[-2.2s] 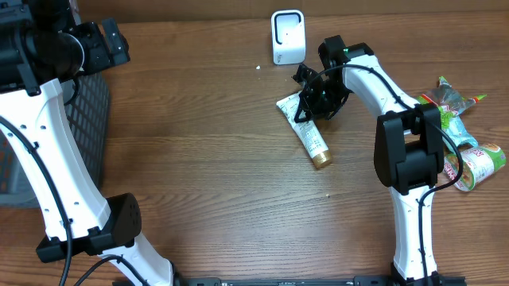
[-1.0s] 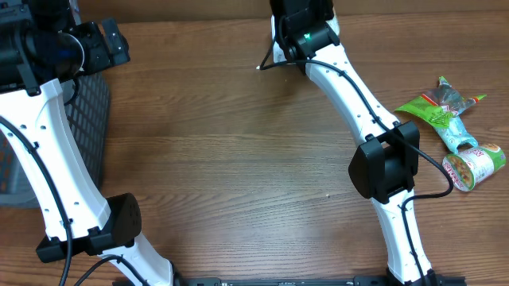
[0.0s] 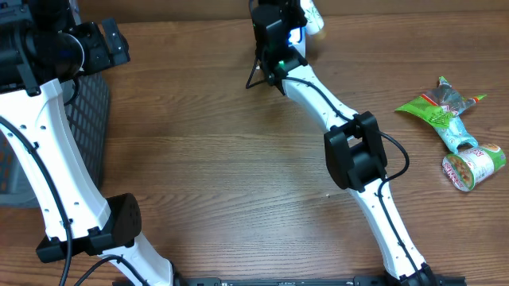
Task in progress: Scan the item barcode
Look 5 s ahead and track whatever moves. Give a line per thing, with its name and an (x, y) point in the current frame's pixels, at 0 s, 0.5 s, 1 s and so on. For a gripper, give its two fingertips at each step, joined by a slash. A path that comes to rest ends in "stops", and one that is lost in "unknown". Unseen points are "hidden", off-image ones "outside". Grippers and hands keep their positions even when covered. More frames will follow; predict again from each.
white tube with gold cap: (306, 5) (296, 9) (299, 9) (315, 24) (410, 83) (441, 123) (444, 138) (441, 135) (438, 132) stops
green snack bag: (438, 104) (438, 104) (438, 104) (438, 104) (438, 104) (438, 104) (436, 103) (433, 100) (430, 98) stops
robot's right gripper: outside outside outside (306, 13)/(307, 12) (429, 54)/(431, 55) (479, 116)/(481, 118) (462, 86)/(490, 120) (434, 75)/(478, 102) (464, 70)/outside (456, 120)/(507, 136) (411, 152)/(452, 162)

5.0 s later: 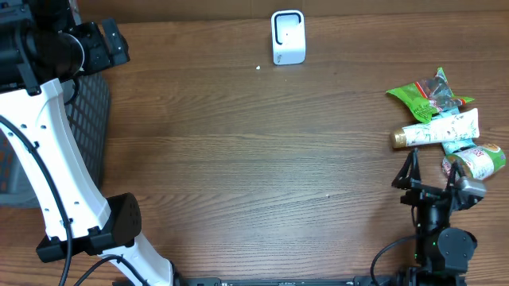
robot's left gripper: (73, 66)/(122, 47) (73, 66)/(122, 47) (71, 66)/(120, 47) (75, 79)/(125, 63) (94, 125)/(143, 113) (138, 162)/(182, 162) (141, 168)/(184, 169) stops

